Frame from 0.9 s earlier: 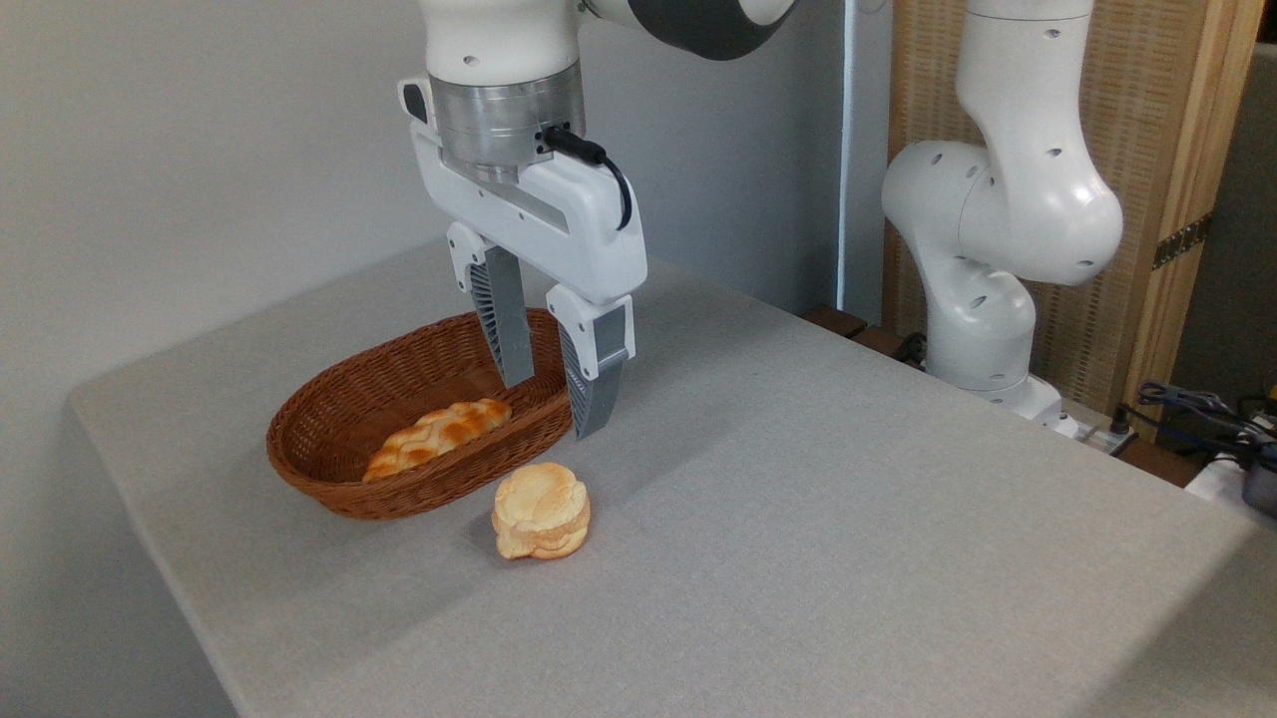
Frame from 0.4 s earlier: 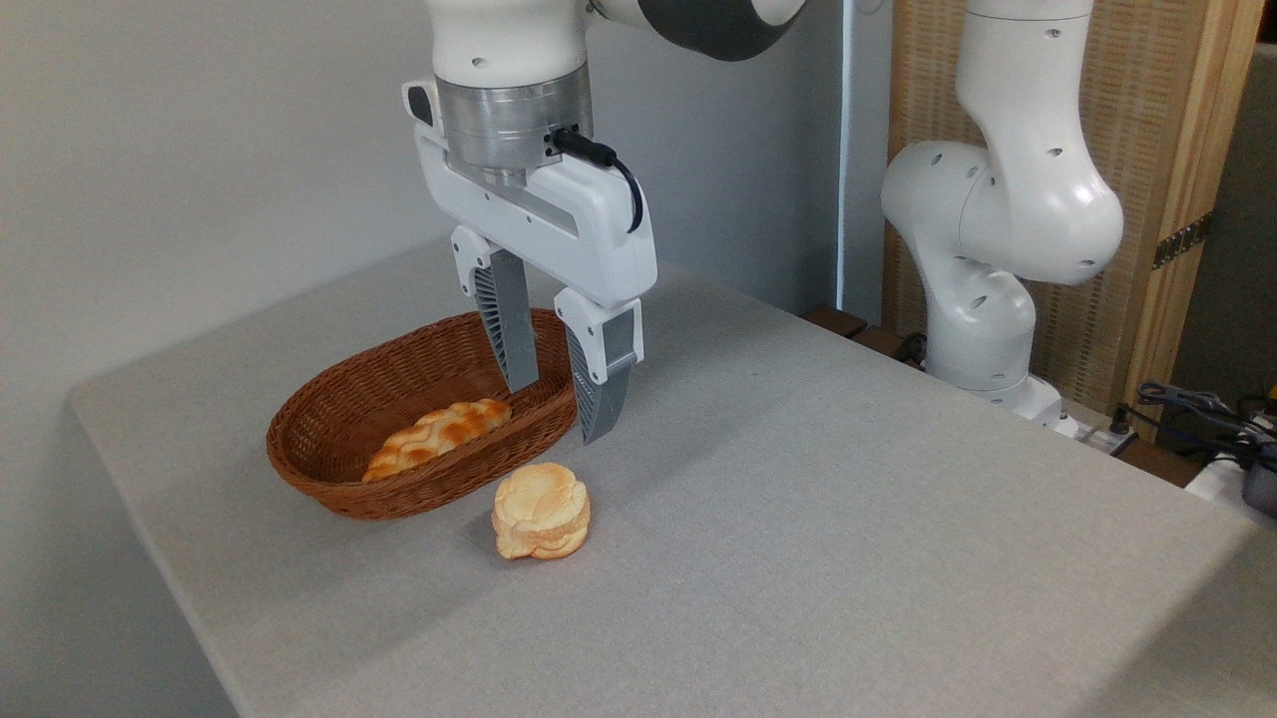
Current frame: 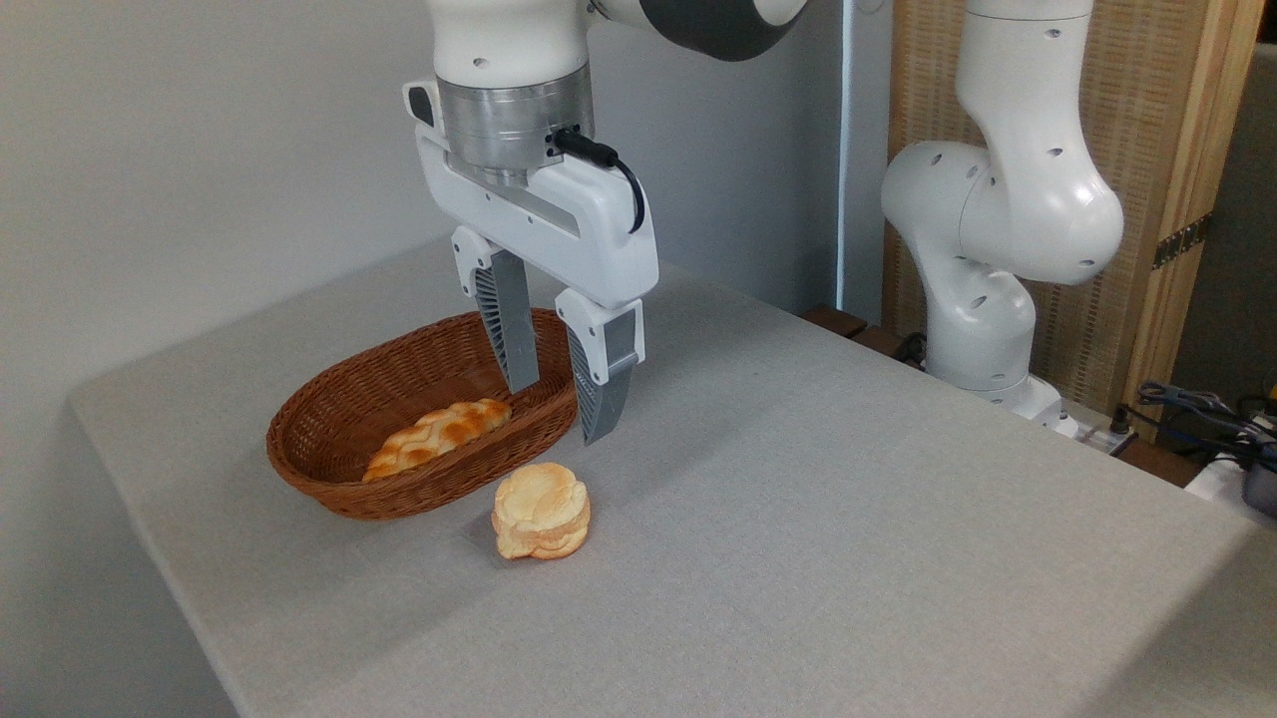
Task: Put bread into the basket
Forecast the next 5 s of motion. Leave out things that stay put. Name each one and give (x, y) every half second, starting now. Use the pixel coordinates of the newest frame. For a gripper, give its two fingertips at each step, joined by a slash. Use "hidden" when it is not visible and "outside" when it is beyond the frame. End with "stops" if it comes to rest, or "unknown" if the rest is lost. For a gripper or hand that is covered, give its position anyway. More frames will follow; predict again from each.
round bread bun: (541, 511) (541, 511) (541, 511) (541, 511) (541, 511) (541, 511) (541, 511) (542, 513) (539, 517) (505, 481) (460, 413)
robot gripper: (523, 387)/(597, 439) (523, 387)/(597, 439) (527, 391)/(601, 447) (521, 422)/(582, 482) (514, 448)/(565, 511) (510, 472)/(558, 536) (510, 482)/(559, 544) (512, 487)/(561, 546) (516, 495)/(554, 538) (486, 456)/(519, 494) (442, 385)/(475, 427)

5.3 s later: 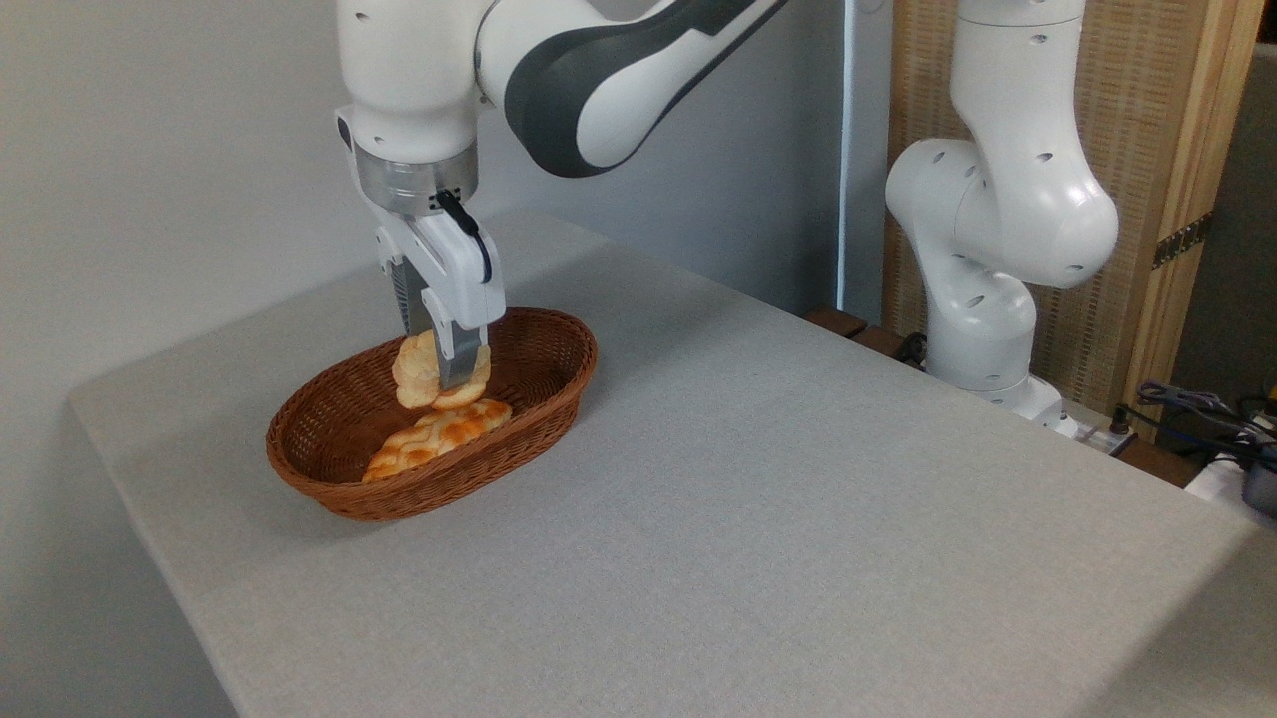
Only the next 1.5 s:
round bread bun: (441, 369) (443, 369) (478, 398) (485, 398)
robot gripper: (425, 343)/(455, 385) (419, 337)/(461, 391) (418, 351)/(470, 410) (439, 384)/(500, 443)

